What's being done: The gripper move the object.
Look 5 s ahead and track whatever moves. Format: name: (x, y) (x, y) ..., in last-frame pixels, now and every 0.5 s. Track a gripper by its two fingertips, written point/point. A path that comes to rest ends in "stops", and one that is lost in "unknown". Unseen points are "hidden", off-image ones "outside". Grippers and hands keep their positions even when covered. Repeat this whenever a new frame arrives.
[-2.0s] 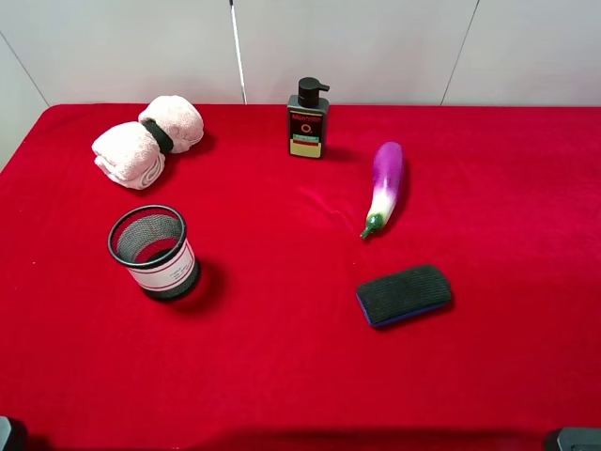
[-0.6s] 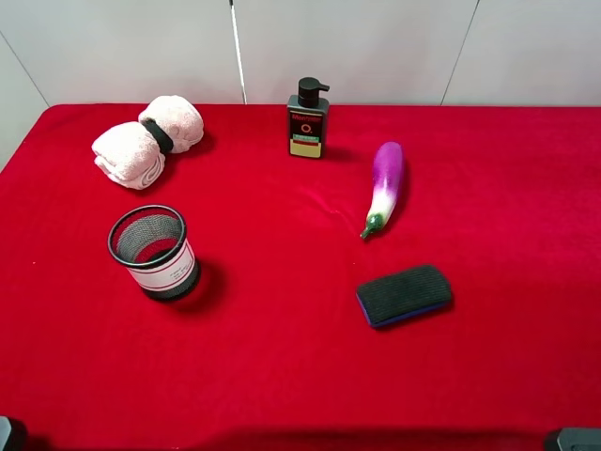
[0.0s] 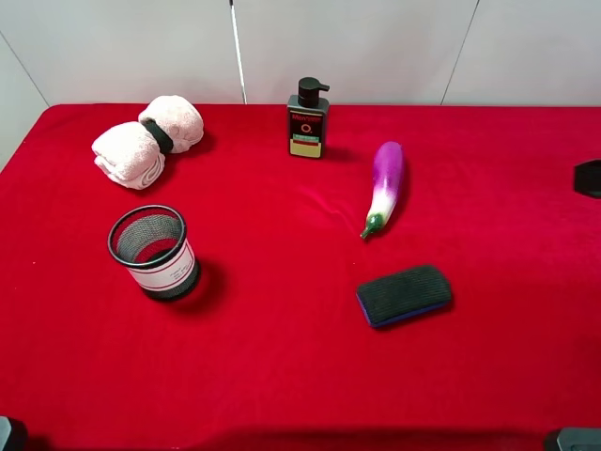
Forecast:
black gripper: (575, 189)/(576, 170) (535, 170)/(535, 153) (505, 153)/(500, 138) (459, 132)/(451, 119) (391, 113)/(384, 102) (356, 104)/(350, 95) (322, 95)/(317, 87) (294, 108)/(303, 96) (288, 127)/(306, 110) (286, 137)/(309, 114) (288, 137)/(310, 116)

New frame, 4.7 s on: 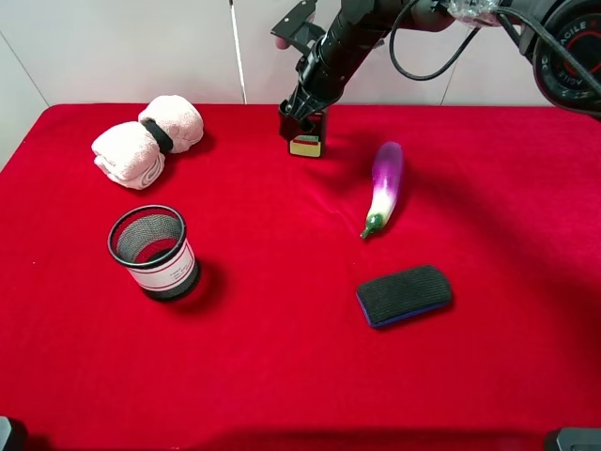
black pump bottle: (308, 121) (307, 122) (306, 122) (307, 123) (307, 123) (314, 133) (327, 115) (342, 109) (372, 114) (421, 125) (463, 130)
black gripper: (285, 140)/(310, 115) (290, 135)/(309, 117) (295, 131)/(309, 118) (296, 132)/(309, 119) (296, 132)/(309, 119) (302, 143)/(316, 131) (316, 125)/(329, 113) (332, 120)/(344, 108) (361, 126)/(374, 112) (408, 136)/(421, 122) (449, 139)/(463, 126)

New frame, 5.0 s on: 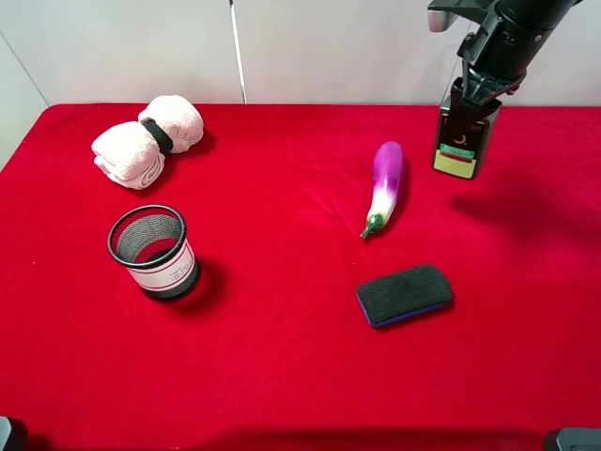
black pump bottle: (466, 130) (478, 133) (483, 137) (483, 137) (480, 141) (476, 148) (472, 156) (472, 158) stops
black gripper: (452, 138)/(466, 126) (463, 141)/(478, 129) (468, 144)/(483, 133) (468, 144)/(483, 133) (465, 147)/(480, 136) (461, 154)/(477, 143) (457, 161)/(473, 150) (456, 163)/(473, 152) (456, 164)/(473, 154) (459, 159)/(481, 148) (463, 154)/(490, 140)

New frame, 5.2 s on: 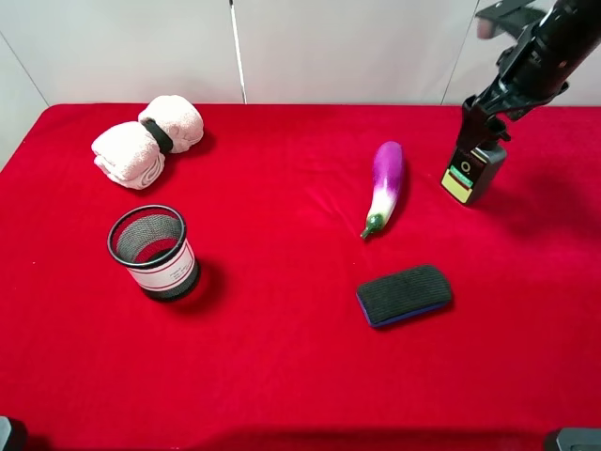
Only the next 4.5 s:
black gripper: (464, 151)/(494, 137) (496, 127)/(508, 113) (532, 116)/(530, 102) (573, 162)/(566, 145) outside outside outside outside outside outside

